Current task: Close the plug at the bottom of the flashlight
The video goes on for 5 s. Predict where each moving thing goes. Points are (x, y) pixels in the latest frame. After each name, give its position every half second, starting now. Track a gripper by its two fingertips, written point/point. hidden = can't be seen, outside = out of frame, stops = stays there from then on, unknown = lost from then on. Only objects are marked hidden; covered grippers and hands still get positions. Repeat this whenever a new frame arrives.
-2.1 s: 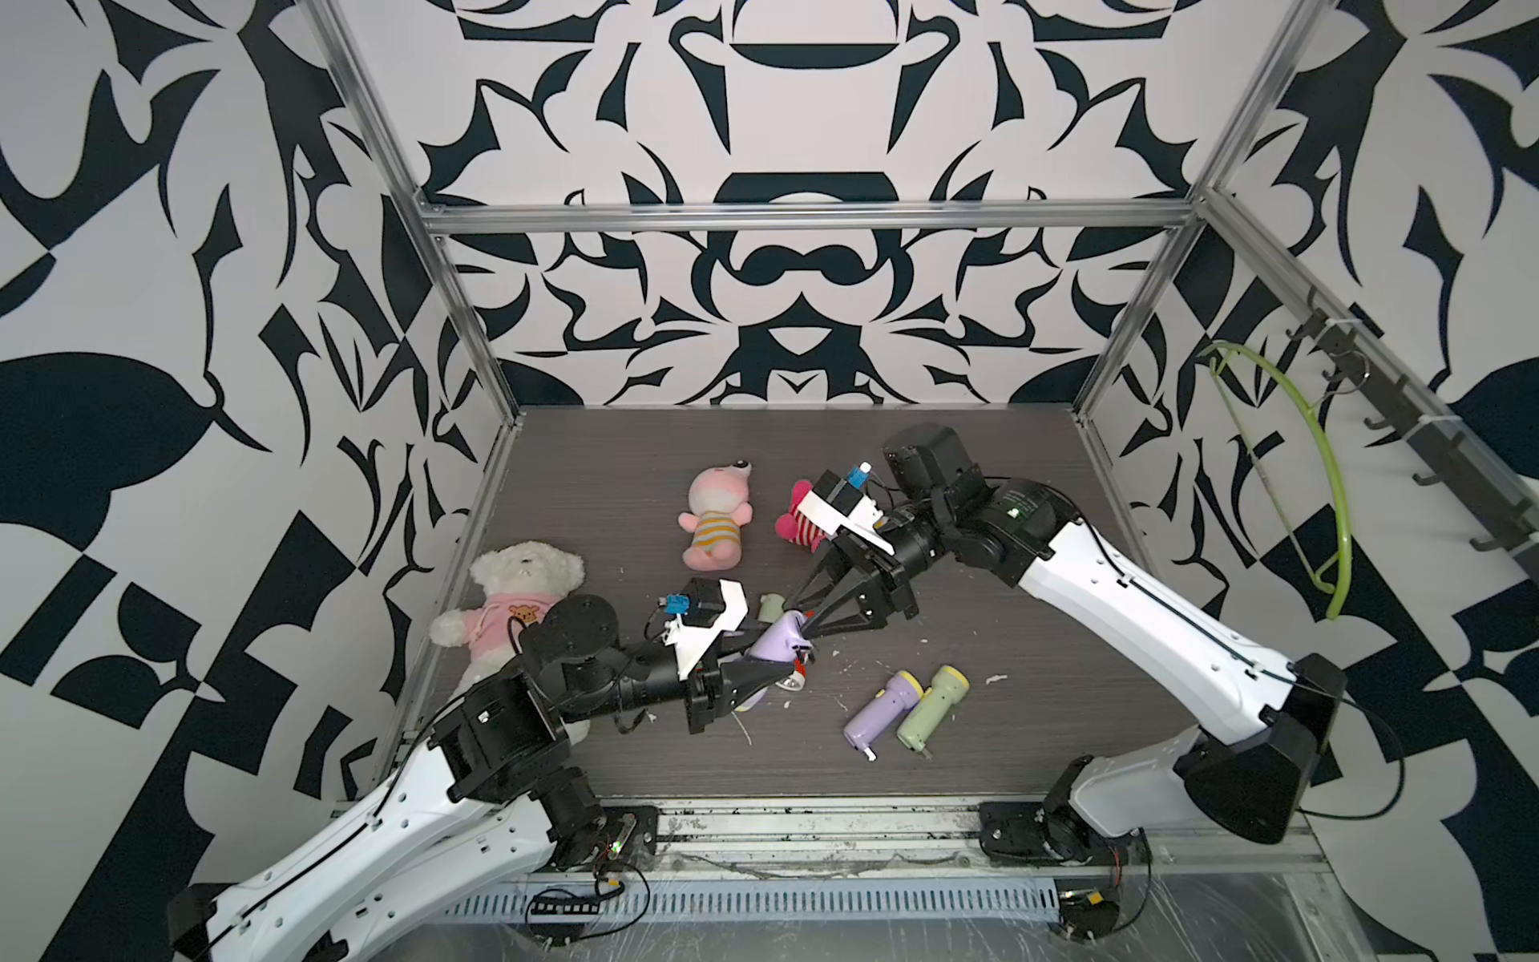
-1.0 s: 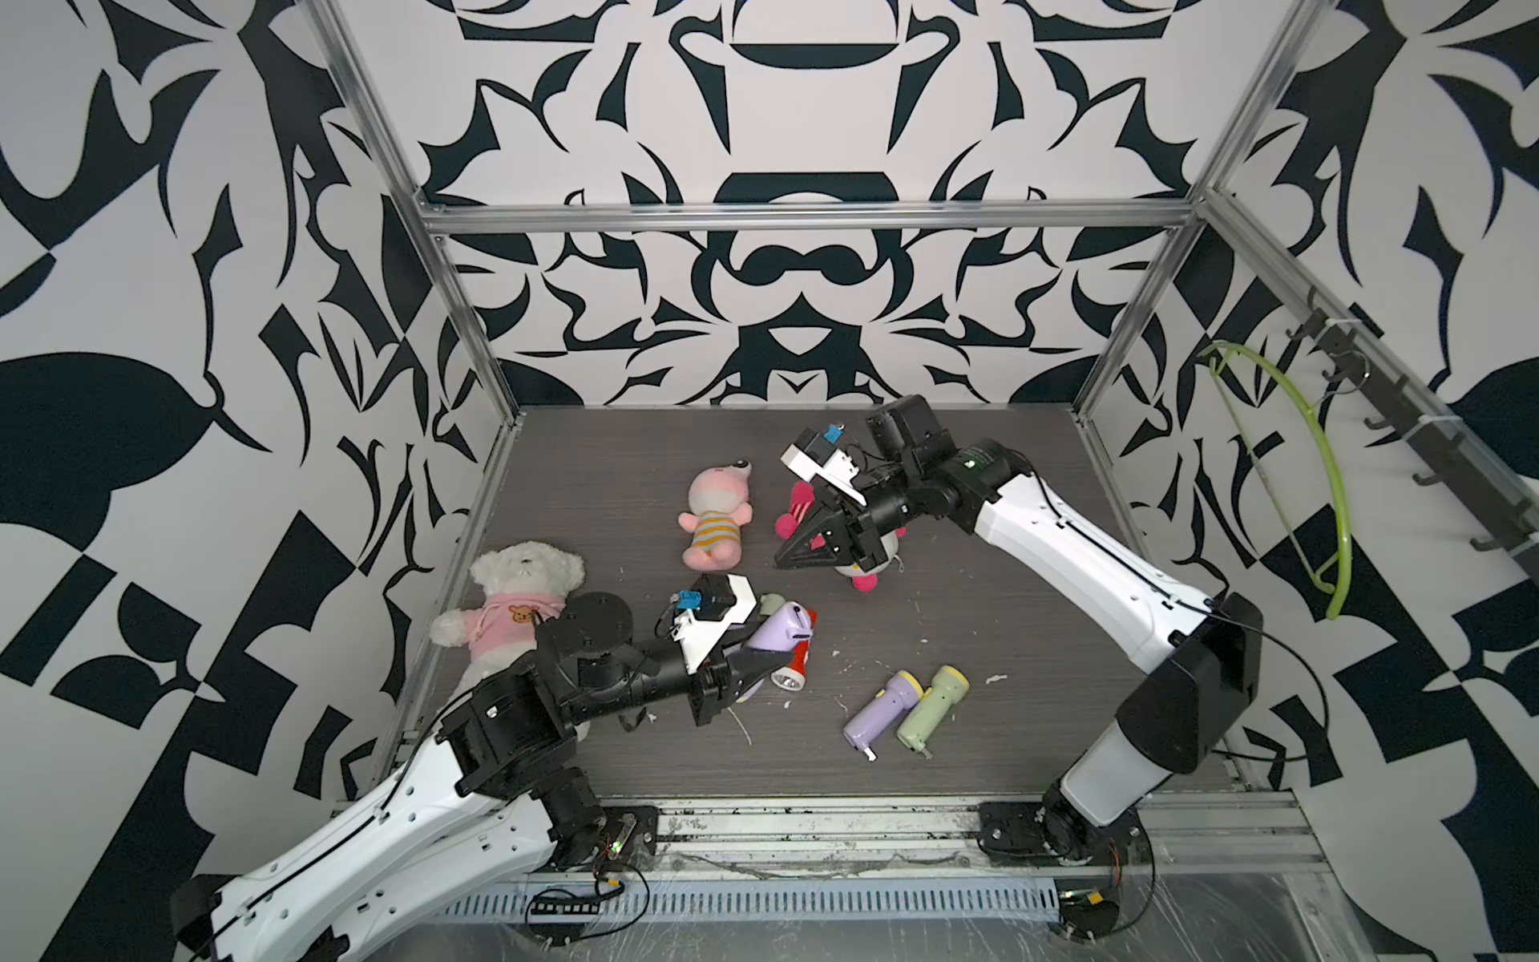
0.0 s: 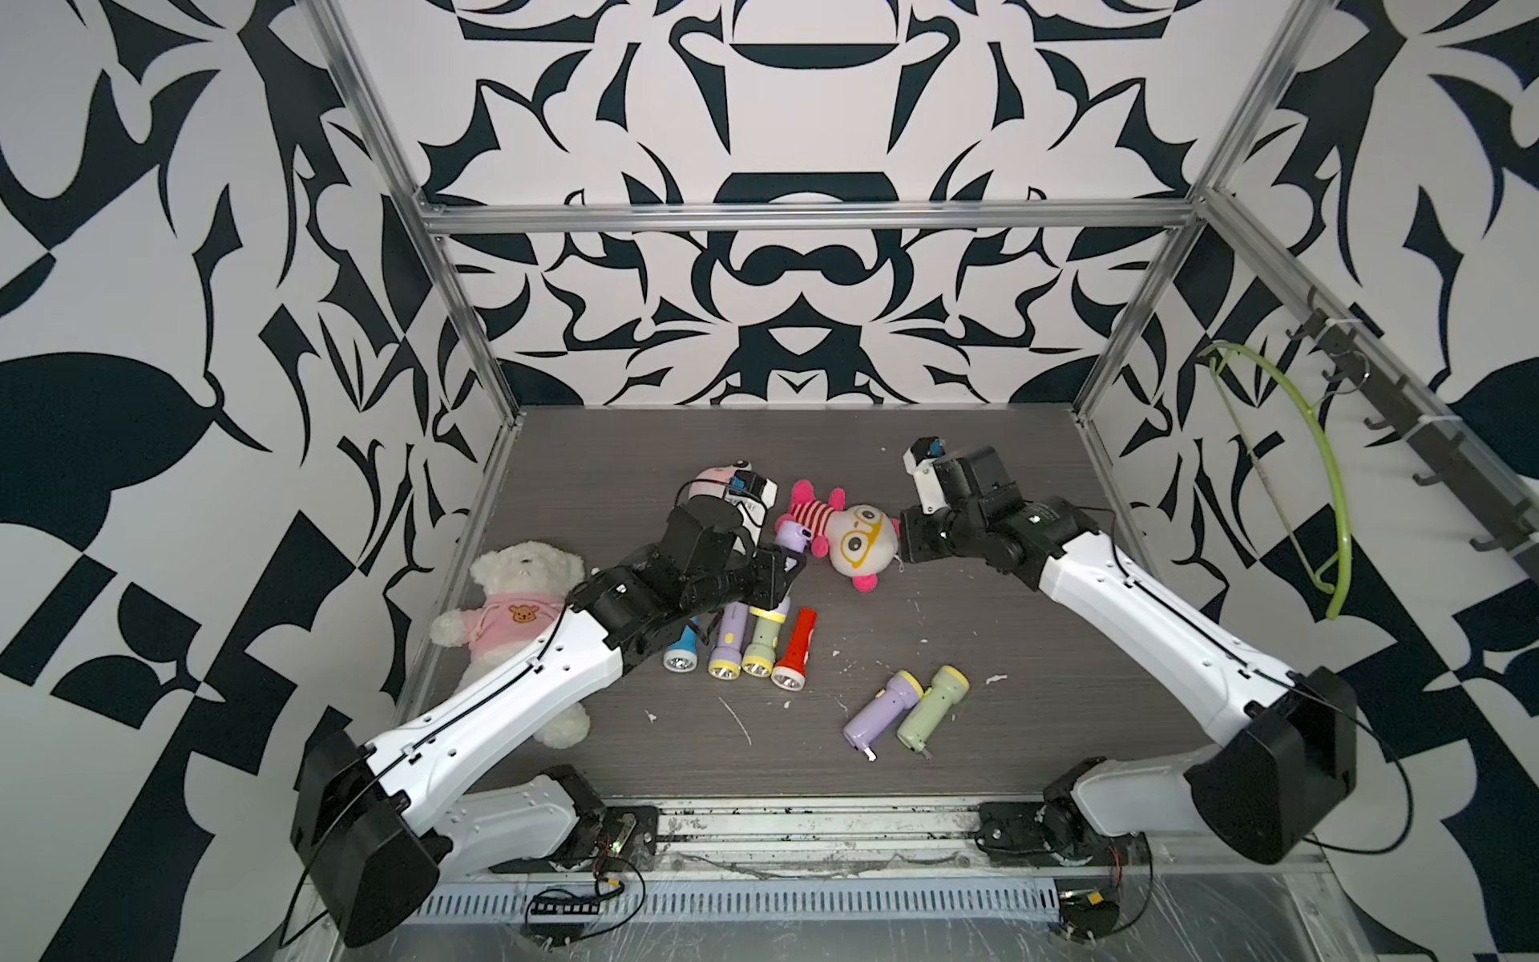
purple flashlight: (784, 556) (820, 619) (840, 638) (854, 640) (855, 641) (839, 647) (830, 653) stops
robot's left gripper: (782, 556)/(804, 561) (823, 608)/(846, 611) (842, 622)/(866, 624) (852, 625)/(874, 628) (853, 627)/(876, 631) (831, 633)/(853, 637) (821, 642)/(843, 645) (806, 643)/(868, 650) (819, 576)/(888, 589) (786, 506)/(864, 523) (801, 496)/(872, 522)
robot's right gripper: (896, 526)/(896, 526) (928, 546)/(928, 546) (943, 561)/(943, 561) (945, 570)/(945, 570) stops

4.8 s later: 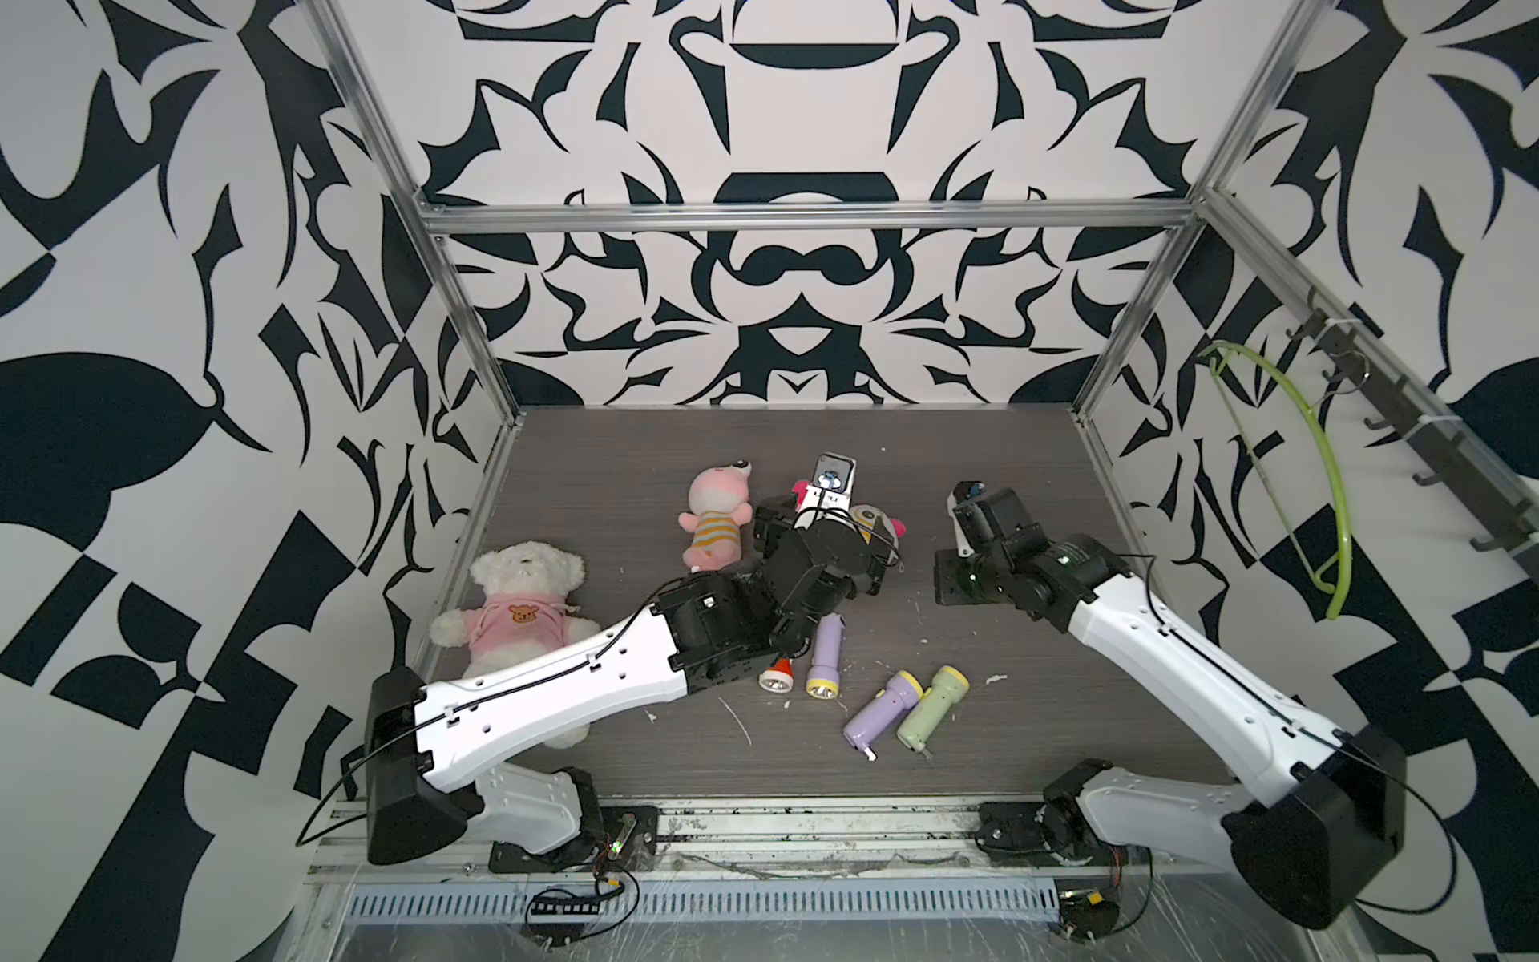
purple flashlight: (882, 709) (882, 709) (882, 709) (882, 709) (892, 706) (907, 642) (914, 620) (914, 618) (914, 617) (914, 611) (914, 598)
robot's left gripper: (798, 496)/(876, 519) (831, 535)/(869, 552) (849, 672)/(869, 681) (852, 757)/(869, 764) (850, 737)/(868, 742) (883, 687)/(898, 689) (896, 679)/(914, 684) (915, 762)/(934, 771) (916, 766)/(934, 772) (906, 692)/(924, 695) (926, 645)/(945, 648)
robot's right gripper: (937, 574)/(937, 574) (946, 576)/(946, 576) (930, 634)/(930, 634) (892, 669)/(892, 669) (880, 673)/(880, 673) (921, 648)/(921, 648) (934, 642)/(934, 642) (926, 651)/(926, 651) (920, 654)/(920, 654) (935, 663)/(935, 663) (938, 662)/(938, 662)

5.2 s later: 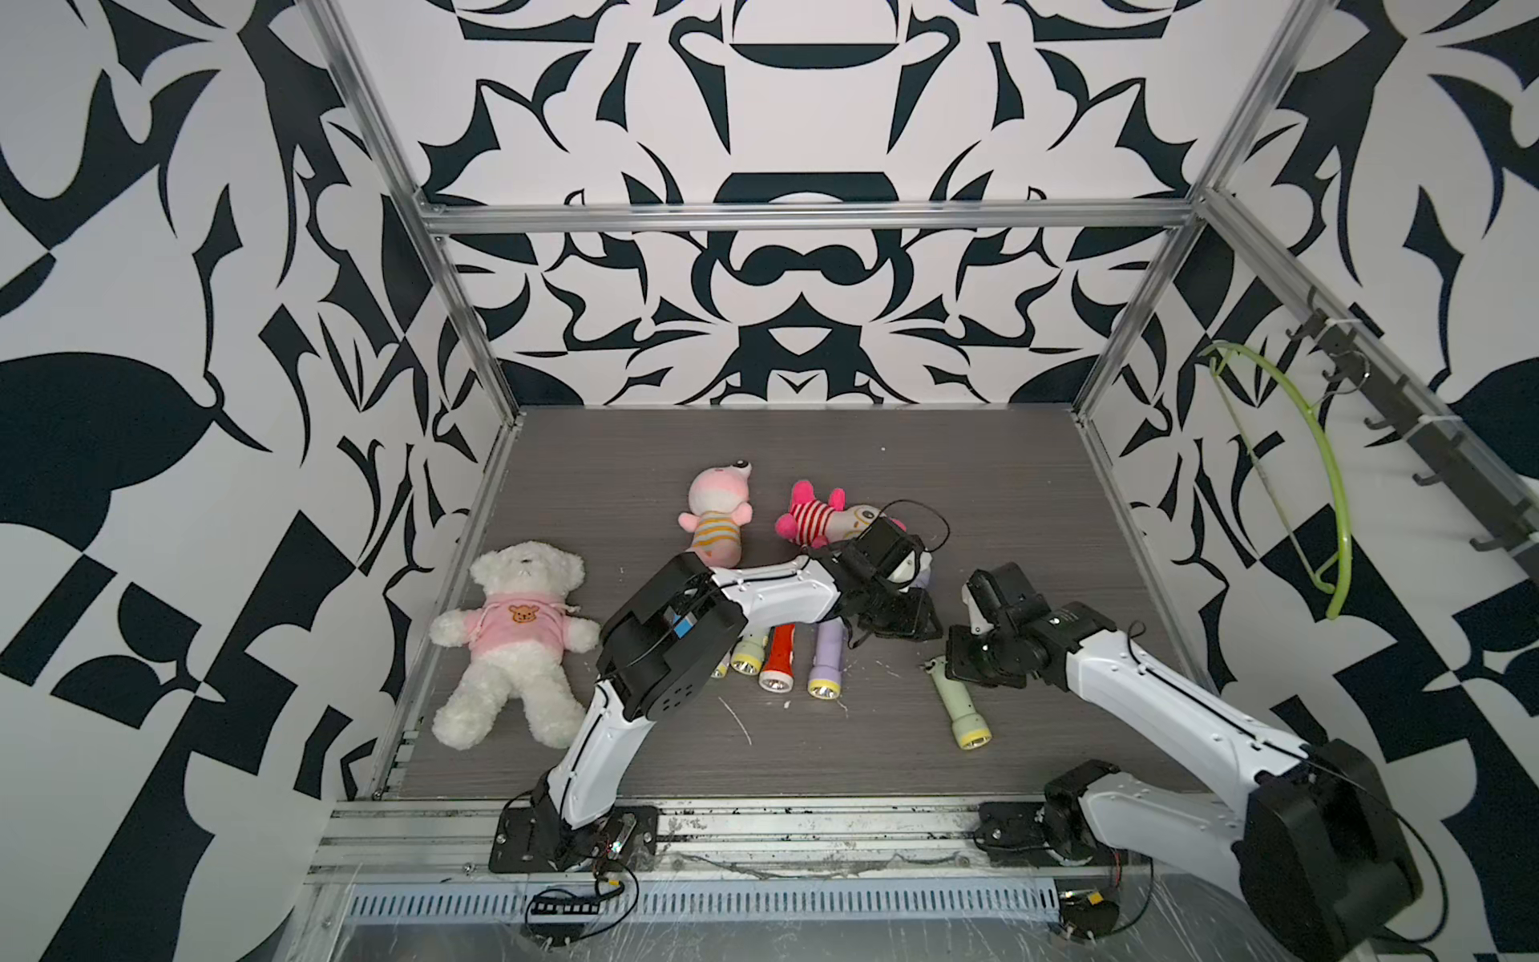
green flashlight: (959, 705) (956, 707) (954, 707) (950, 704) (949, 695) (925, 679) (921, 674) (914, 678) (909, 671) (909, 644) (905, 639)
robot's left gripper: (923, 633)/(942, 635) (939, 673)/(964, 682) (932, 706)/(962, 713) (933, 699)/(964, 705) (942, 679)/(966, 685) (918, 665)/(945, 672) (912, 659)/(944, 673) (930, 667)/(951, 677) (918, 646)/(938, 659) (911, 630)/(926, 649) (910, 620)/(923, 644)
robot's right gripper: (940, 664)/(940, 664) (964, 665)/(964, 665) (953, 692)/(953, 692) (952, 691)/(952, 691) (971, 665)/(971, 665) (984, 655)/(984, 656) (992, 658)/(992, 658) (1001, 649)/(1001, 649) (1010, 613)/(1011, 613) (963, 589)/(963, 589) (934, 589)/(939, 586)

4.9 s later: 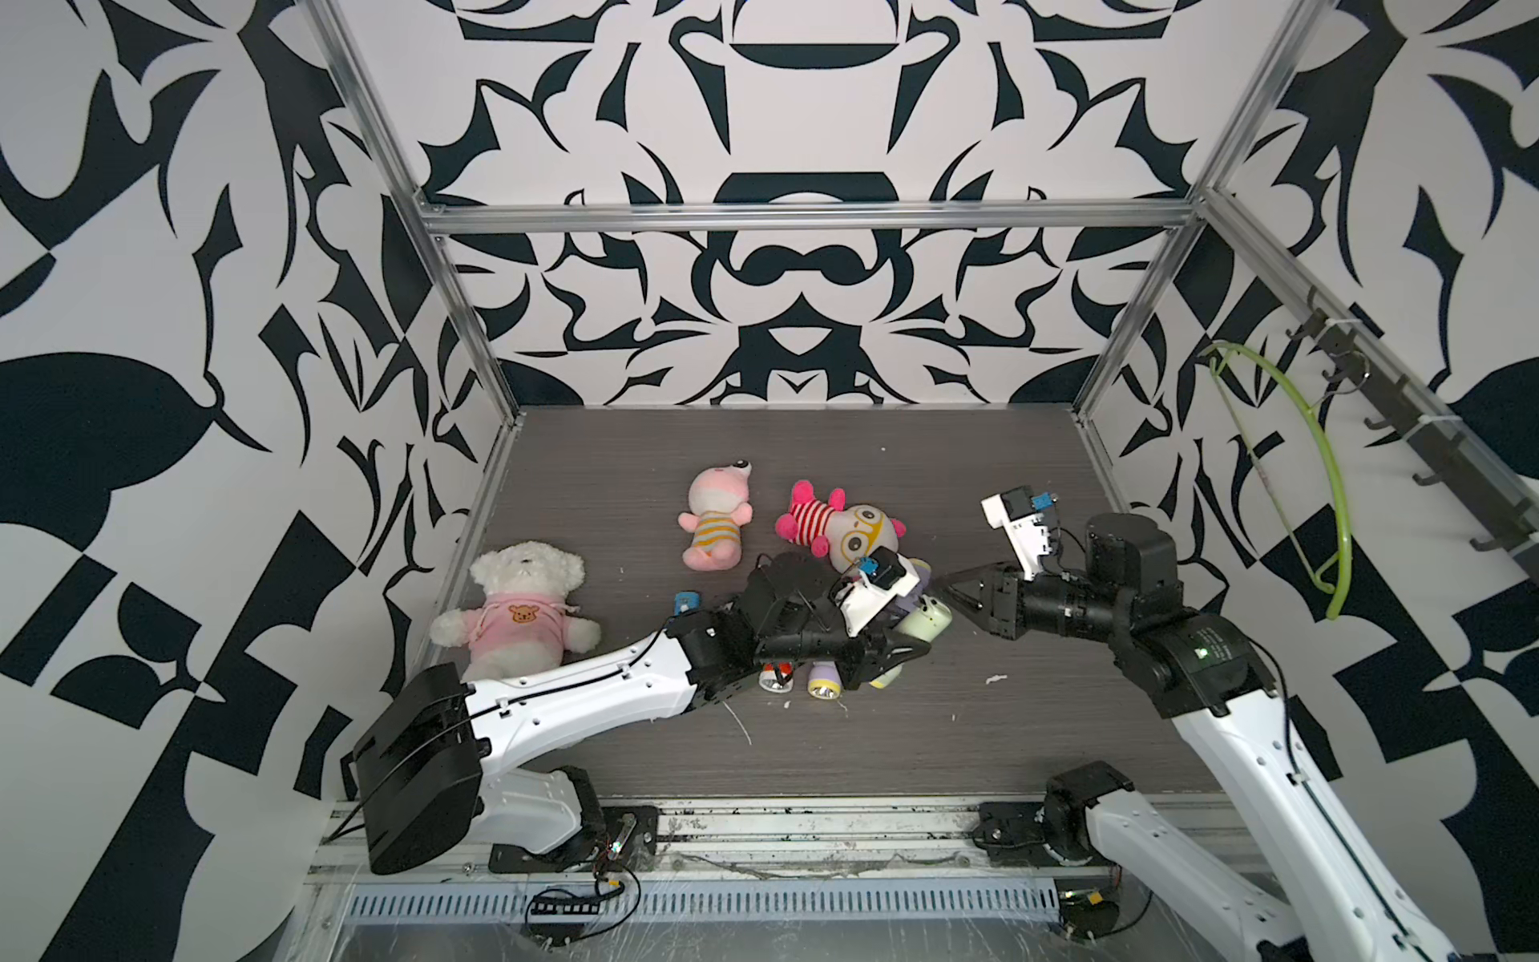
green flashlight: (907, 640) (897, 633) (892, 625) (890, 627) (887, 628) (880, 633) (868, 625) (869, 602) stops
robot's left gripper: (914, 621)/(926, 644) (902, 613)/(914, 637) (895, 609)/(908, 634) (893, 611)/(906, 635) (891, 609)/(904, 633) (882, 612)/(896, 636) (874, 606)/(888, 629) (875, 585)/(890, 609) (868, 589)/(883, 614) stops
robot's right gripper: (935, 586)/(940, 584) (935, 588)/(942, 585) (930, 588)/(940, 589) (914, 588)/(924, 590) (910, 591)/(921, 594) (901, 596)/(911, 598) (904, 599)/(907, 600) (904, 610)/(916, 613) (889, 575)/(902, 579) (884, 573)/(892, 576) (885, 576)/(885, 576)

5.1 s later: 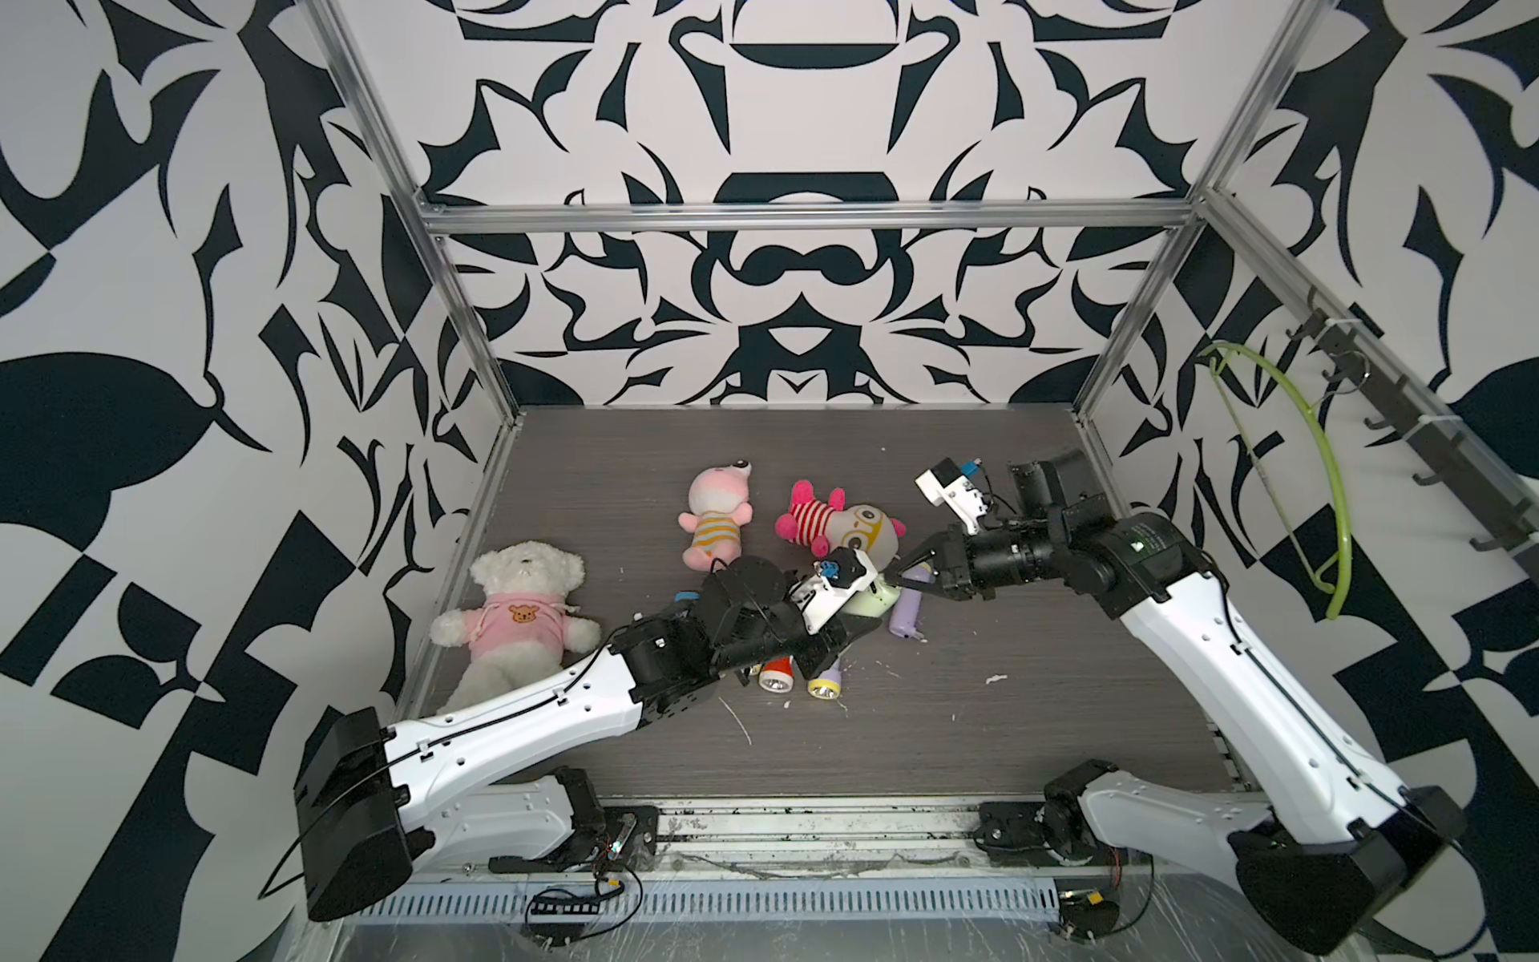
purple flashlight: (909, 599) (909, 599) (909, 599) (909, 599) (909, 599) (909, 599) hidden hidden hidden (959, 587) (959, 586)
green flashlight: (861, 608) (862, 616) (873, 652) (869, 667) (871, 671) (861, 670) stops
robot's left gripper: (862, 593)/(877, 618) (852, 597)/(872, 612) (874, 635)/(896, 642) (862, 650)/(888, 655) (847, 643)/(884, 651) (851, 581)/(893, 593) (805, 569)/(846, 581) (810, 575)/(850, 587) (904, 513)/(939, 534) (954, 540)/(976, 568) (959, 539)/(976, 554)
robot's right gripper: (888, 576)/(888, 576) (953, 586)/(961, 587) (974, 606)/(984, 608) (972, 614)/(985, 616) (969, 615)/(984, 617) (910, 622)/(919, 623) (863, 619)/(864, 619) (938, 599)/(938, 599) (977, 595)/(978, 595) (1012, 626)/(1012, 627) (989, 640)/(989, 640)

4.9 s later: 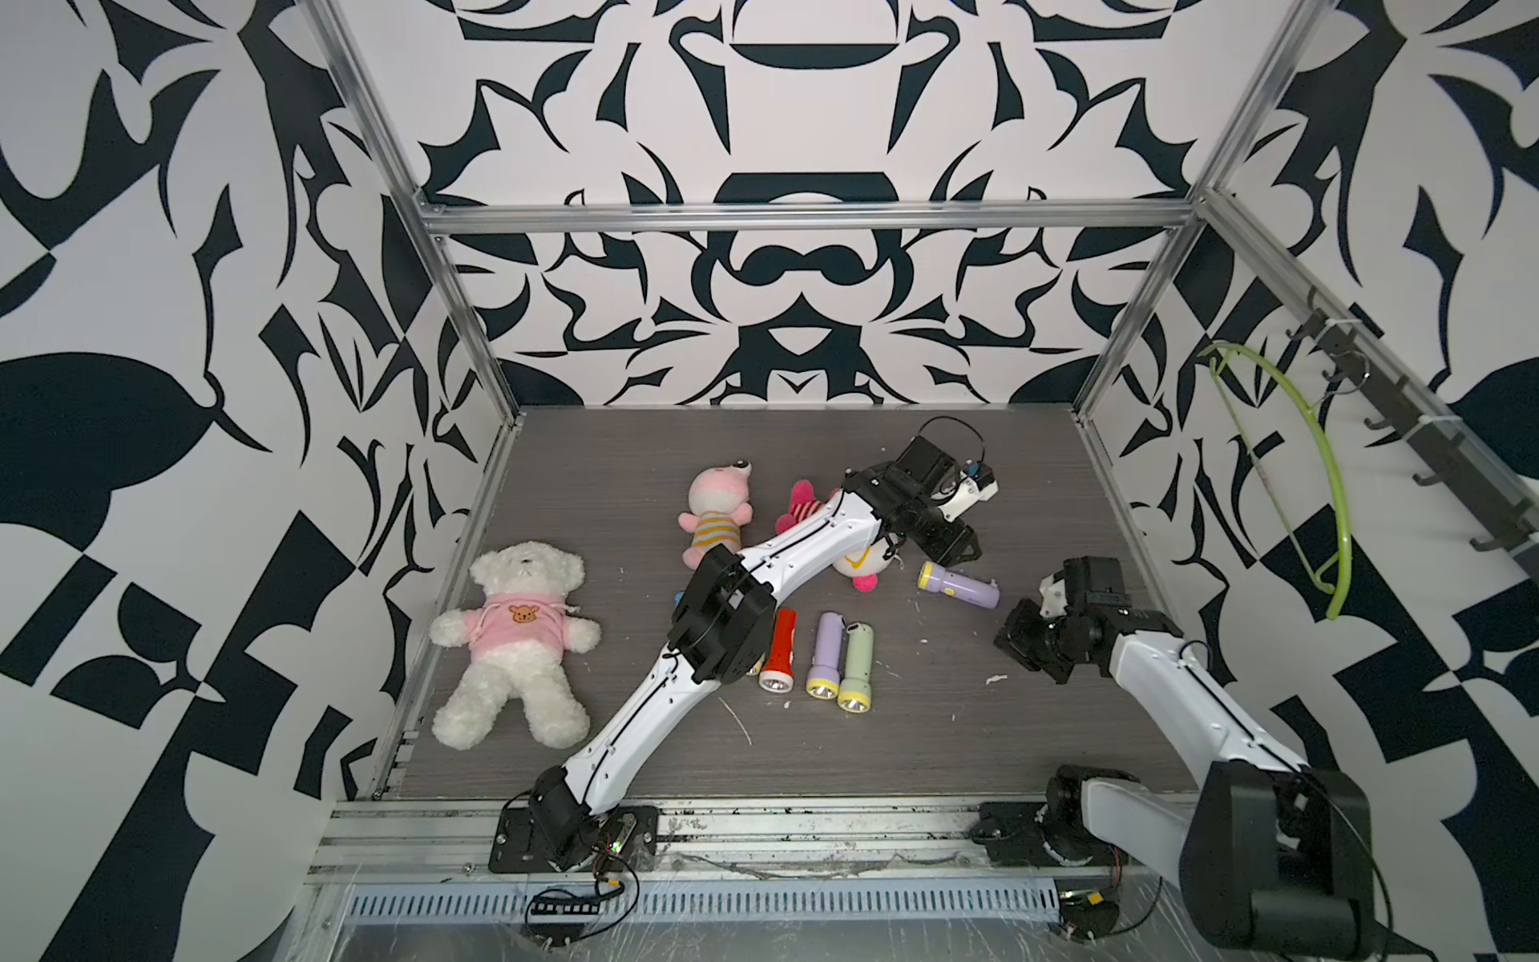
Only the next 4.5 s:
purple flashlight: (959, 584) (959, 592) (959, 618) (960, 620) (964, 620) (967, 620) (943, 618) (926, 556) (883, 572) (839, 589)
robot's left gripper: (960, 536)/(978, 552) (943, 560)/(961, 573) (930, 583)/(952, 597) (966, 581)/(994, 606) (951, 599)/(981, 631) (949, 596)/(983, 626) (940, 611)/(956, 628) (928, 550)/(945, 572) (860, 560)/(875, 586) (844, 575)/(856, 604)
robot's right gripper: (992, 639)/(992, 639) (980, 630)/(980, 630) (984, 601)/(984, 601) (1006, 595)/(1006, 595) (1025, 604)/(1025, 604) (1037, 607)/(1037, 607) (1050, 606)/(1051, 607) (1043, 569)/(1044, 569) (943, 544)/(950, 546) (887, 532)/(893, 527)

